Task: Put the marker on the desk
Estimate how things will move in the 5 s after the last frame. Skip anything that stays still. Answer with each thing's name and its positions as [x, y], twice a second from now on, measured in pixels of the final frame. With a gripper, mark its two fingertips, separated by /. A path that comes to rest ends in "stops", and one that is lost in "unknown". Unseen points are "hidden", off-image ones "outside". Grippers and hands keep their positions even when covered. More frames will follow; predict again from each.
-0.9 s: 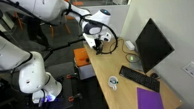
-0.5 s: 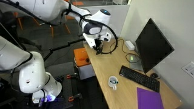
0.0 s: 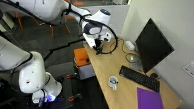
gripper: [97, 54]/[93, 47] [100, 57]/[93, 52] [103, 60]/[95, 57] [109, 64]/[100, 64] [111, 65]/[102, 65] [112, 68]/[104, 69] [114, 72]/[110, 74] [115, 75]/[111, 76] [114, 78]/[111, 79] [116, 80]/[113, 81] [117, 82]/[115, 83]

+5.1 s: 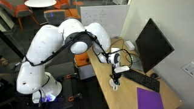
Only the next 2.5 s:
green-capped marker: [116, 83] [116, 81] [117, 78] [114, 74] [106, 68] [103, 65]
gripper: [117, 82]/[115, 83] [117, 80]/[115, 81] [118, 77]/[117, 78] [117, 75]/[115, 76] [107, 67]/[106, 67] [103, 65]/[102, 65]

